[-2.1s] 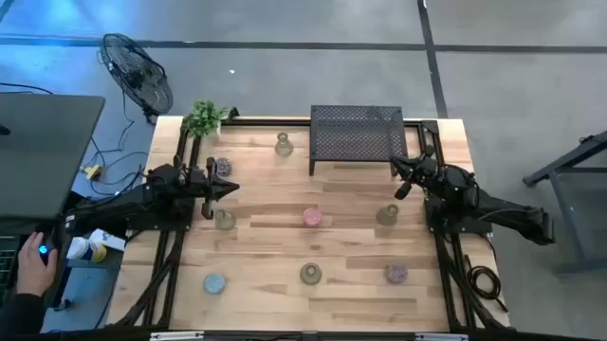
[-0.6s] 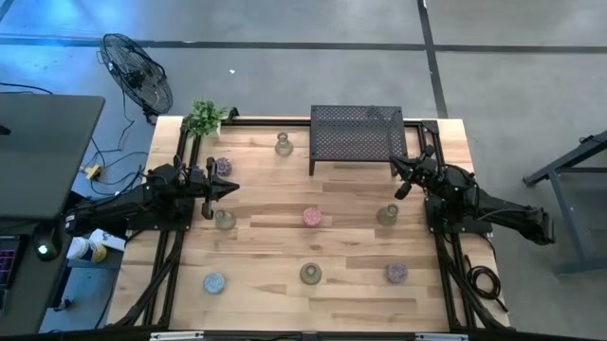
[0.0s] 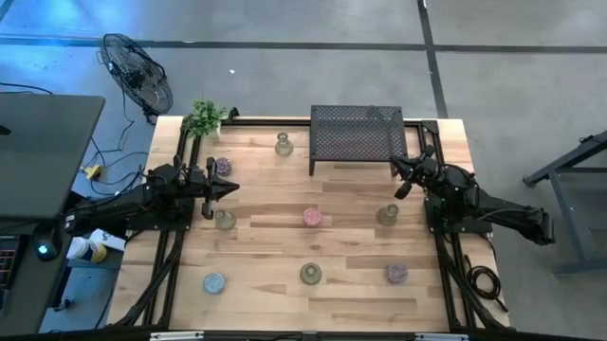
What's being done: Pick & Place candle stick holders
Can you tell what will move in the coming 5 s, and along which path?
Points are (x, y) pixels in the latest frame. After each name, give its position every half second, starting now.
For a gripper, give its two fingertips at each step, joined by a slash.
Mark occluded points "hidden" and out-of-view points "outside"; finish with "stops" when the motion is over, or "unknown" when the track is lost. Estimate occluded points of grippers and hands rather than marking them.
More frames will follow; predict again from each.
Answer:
robot's right gripper: (390, 156)/(390, 156) (405, 144)/(405, 144) (386, 151)/(386, 151) (366, 192)/(366, 192) (383, 250)/(383, 250) (398, 259)/(398, 259) (394, 276)/(397, 273) (389, 279)/(406, 262) (391, 279)/(407, 262) (388, 277)/(400, 265) (360, 208)/(373, 196)

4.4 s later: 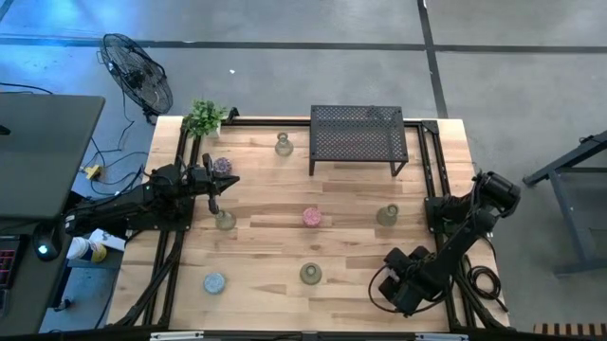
mauve glass candle holder: (397, 274) hidden hidden hidden hidden hidden hidden hidden hidden hidden (393, 113)
robot's right gripper: (390, 278)/(403, 266) (364, 234)/(376, 221) (375, 128)/(389, 119) (383, 119)/(396, 111) (385, 119)/(398, 110) (384, 119)/(397, 111) (383, 121)/(397, 112) (384, 117)/(399, 107) (377, 116)/(388, 106) (369, 169)/(370, 168) (375, 200)/(375, 199)

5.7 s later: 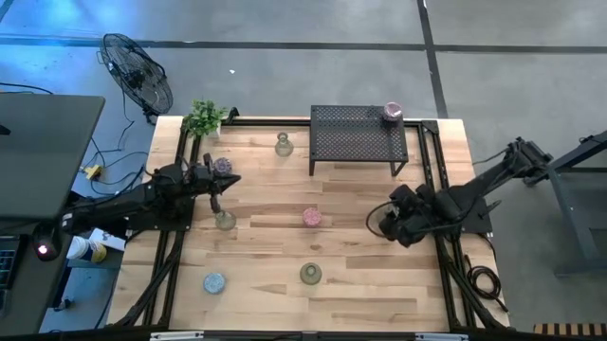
clear glass candlestick holder: (284, 145) (284, 145) (284, 145) (284, 145) (284, 145) (282, 145) (291, 172) (313, 220) (326, 240) stops
robot's left gripper: (241, 177)/(241, 177) (263, 165)/(263, 165) (275, 138)/(280, 143) (278, 126)/(288, 137) (279, 132)/(287, 142) (281, 131)/(286, 137) (289, 166)/(289, 175) (321, 211)/(320, 220) (331, 231)/(329, 240) (330, 230)/(328, 244) (305, 231)/(301, 239)
robot's right gripper: (386, 213)/(396, 203) (370, 203)/(374, 198) (362, 200)/(363, 197) (359, 199)/(359, 198) (358, 198)/(358, 198) (358, 199)/(358, 199) (362, 215)/(362, 215) (361, 223)/(362, 223) (361, 224)/(361, 224) stops

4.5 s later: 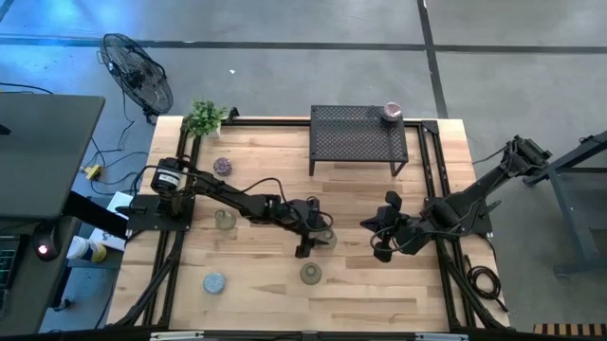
clear glass candlestick holder: (327, 241) (327, 241) (327, 241) (327, 241) (330, 238) (356, 205) (393, 147) (396, 136) stops
robot's left gripper: (330, 230)/(328, 244) (305, 231)/(301, 239) (277, 206)/(277, 208) (275, 198)/(275, 199) stops
robot's right gripper: (361, 225)/(361, 224) (358, 227)/(358, 227) (342, 245)/(345, 229) (323, 249)/(327, 228) (322, 245)/(324, 235) (356, 198)/(361, 188) (392, 139)/(400, 132) (393, 126)/(401, 122) (391, 125)/(398, 121) (390, 127)/(401, 120) (390, 116)/(404, 107)

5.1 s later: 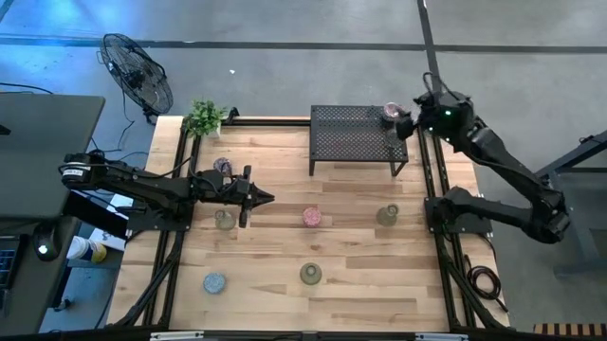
purple textured glass candle holder: (223, 167) (223, 167) (223, 167) hidden (223, 167) (223, 167) (223, 167) (238, 176) (267, 205) (289, 229) (295, 231)
robot's left gripper: (275, 198)/(275, 199) (273, 195)/(273, 196) (271, 195)/(272, 197) (232, 172)/(233, 174) (217, 161)/(228, 169) (214, 158)/(228, 169) (217, 161)/(229, 172) (230, 169)/(238, 181) (270, 208)/(272, 224) (290, 221)/(291, 238) (295, 221)/(295, 240)
robot's right gripper: (396, 108)/(411, 100) (382, 143)/(383, 143) (359, 183)/(359, 183) (351, 194)/(351, 194) stops

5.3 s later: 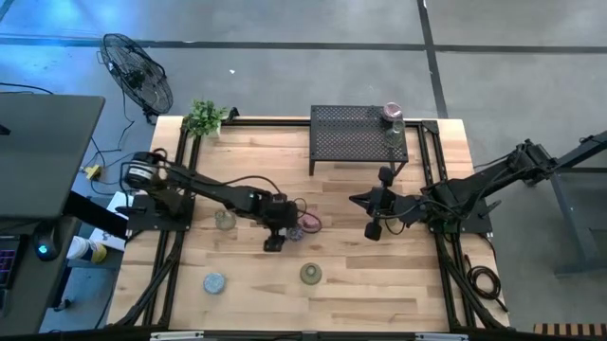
robot's left gripper: (288, 221)/(286, 239) (279, 222)/(278, 223) (263, 196)/(264, 198) stops
robot's right gripper: (349, 199)/(349, 199) (332, 211)/(332, 211) (306, 220)/(307, 211) (294, 242)/(294, 220) (293, 243)/(291, 223) (293, 242)/(292, 225) (300, 222)/(300, 203) (342, 127)/(353, 114) (356, 111)/(367, 101) (358, 111)/(370, 102) (358, 114)/(369, 105)

